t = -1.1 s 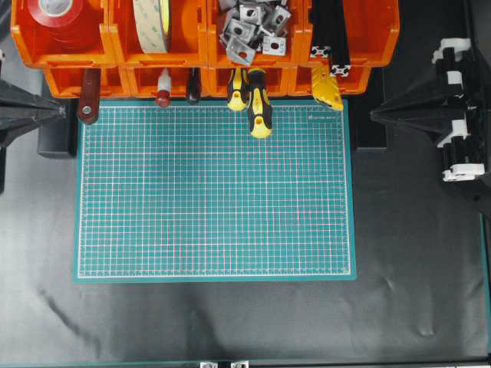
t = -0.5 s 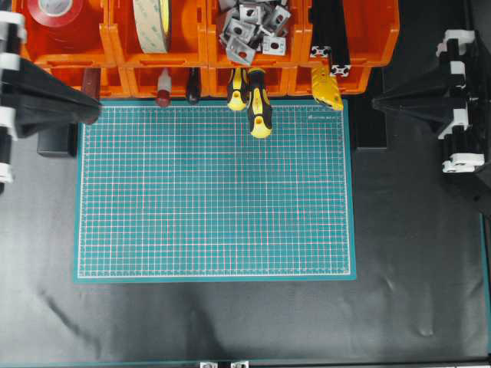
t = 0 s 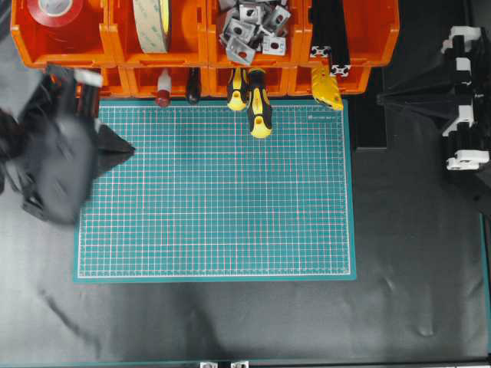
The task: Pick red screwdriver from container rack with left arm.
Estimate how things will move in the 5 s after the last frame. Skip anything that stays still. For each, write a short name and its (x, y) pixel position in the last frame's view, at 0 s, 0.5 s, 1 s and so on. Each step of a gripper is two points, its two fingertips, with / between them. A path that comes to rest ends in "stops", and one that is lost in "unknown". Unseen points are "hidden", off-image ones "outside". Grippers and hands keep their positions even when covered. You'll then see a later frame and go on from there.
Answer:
red screwdriver: (165, 67) (165, 67) (165, 67) (165, 67) (165, 67) (165, 67) (166, 67) (167, 66) (174, 89) (195, 172) (226, 204)
robot's left gripper: (134, 144)/(133, 149) (162, 124)/(162, 129) (176, 132)/(176, 137) (176, 122)/(176, 128) (170, 85)/(176, 135) (166, 79)/(171, 130) (164, 70)/(171, 120) (174, 83)/(176, 103) (174, 107)/(176, 125) (172, 217)/(174, 237) (213, 249)/(209, 265)
robot's right gripper: (385, 103)/(385, 93) (386, 105)/(385, 95) (385, 115)/(385, 106) (394, 132)/(393, 122) (399, 131)/(398, 122) (399, 135)/(398, 126) (399, 136)/(398, 126) (399, 136)/(398, 127) (399, 137)/(398, 128) (402, 137)/(401, 128) (410, 137)/(408, 128)

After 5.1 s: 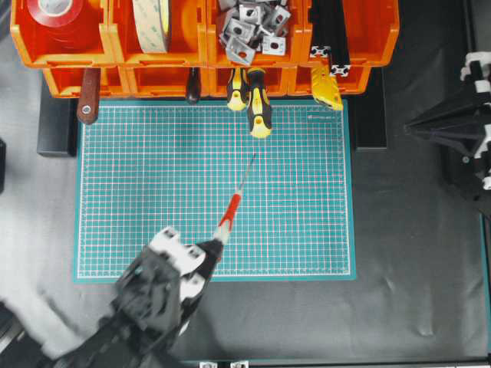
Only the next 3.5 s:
red screwdriver: (232, 209) (234, 193) (234, 181) (219, 173) (200, 153) (196, 149) stops
robot's left gripper: (220, 245)/(215, 259) (224, 204)/(219, 220) (228, 196)/(223, 212) (228, 180)/(215, 230) (203, 163)/(207, 224) (125, 135)/(132, 205) (48, 93)/(49, 160) (42, 70)/(38, 142)
robot's right gripper: (413, 134)/(411, 126) (419, 131)/(417, 122) (419, 131)/(418, 122) (419, 130)/(417, 121) (419, 130)/(417, 121) (419, 130)/(417, 121) (427, 129)/(426, 120) (428, 125)/(427, 116)

